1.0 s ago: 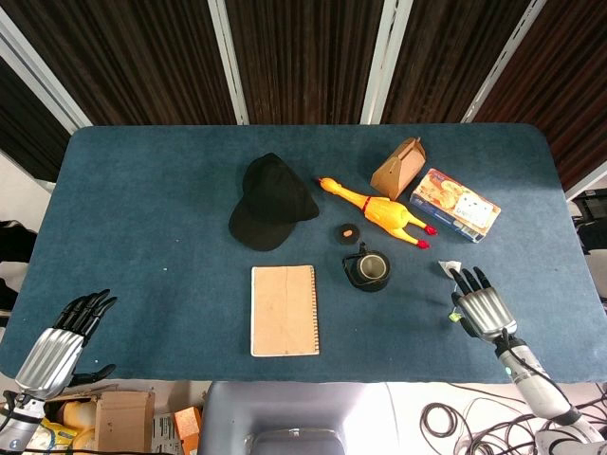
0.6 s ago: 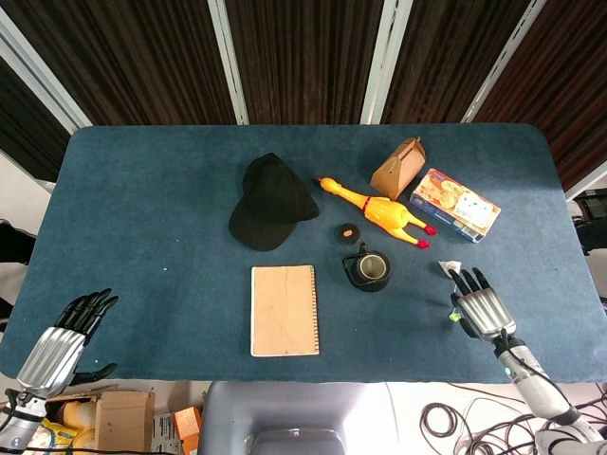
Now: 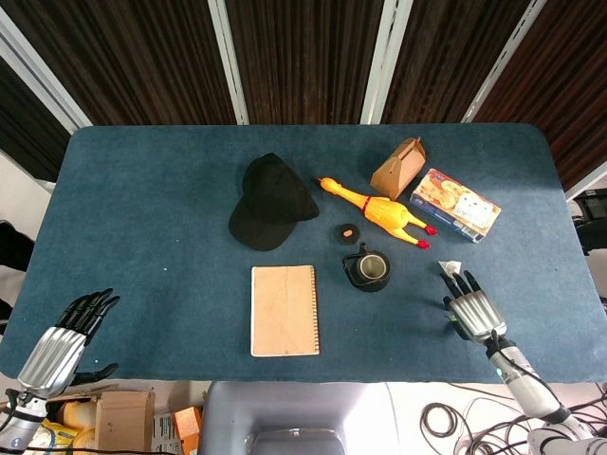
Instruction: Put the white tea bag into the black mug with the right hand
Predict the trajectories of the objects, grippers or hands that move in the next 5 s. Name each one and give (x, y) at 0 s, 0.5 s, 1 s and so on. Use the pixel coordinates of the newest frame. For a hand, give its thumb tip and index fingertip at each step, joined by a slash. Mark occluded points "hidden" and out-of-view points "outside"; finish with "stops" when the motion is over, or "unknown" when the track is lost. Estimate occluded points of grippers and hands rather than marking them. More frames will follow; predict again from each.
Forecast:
white tea bag: (451, 268) (451, 268) (451, 268) (451, 268) (450, 268) (419, 286) (420, 264) (386, 277) (380, 251) (376, 262) (375, 266)
left robot hand: (118, 365)/(120, 297) (117, 365)/(118, 297) (118, 365)/(119, 297) (117, 365)/(118, 297) (117, 365)/(118, 296) (116, 364)/(117, 295) (115, 362)/(116, 294) (113, 361)/(113, 291) (111, 358)/(109, 289) stops
right robot hand: (446, 298)/(441, 273) (447, 300)/(441, 274) (447, 301)/(439, 274) (447, 301)/(440, 273) (443, 281)/(437, 249) (437, 255)/(432, 218) (427, 231)/(424, 192) (409, 217)/(406, 177) (385, 216)/(381, 181) (384, 226)/(381, 192) (387, 247)/(382, 216)

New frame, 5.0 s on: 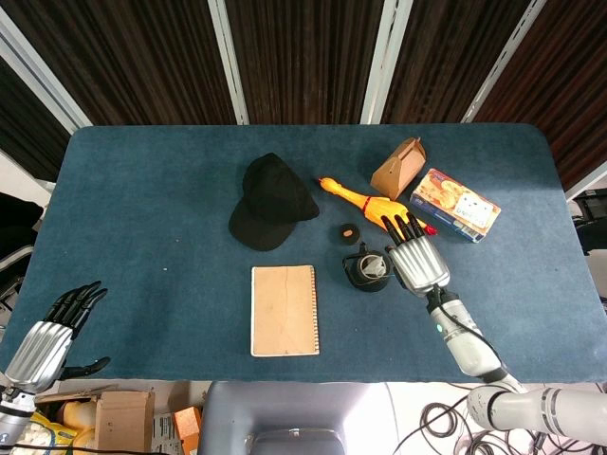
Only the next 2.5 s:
right robot hand: (387, 247)/(382, 216) (400, 282)/(393, 251) (398, 264)/(396, 242) (381, 260)/(377, 236) (374, 263)/(371, 241) (377, 260)/(375, 237)

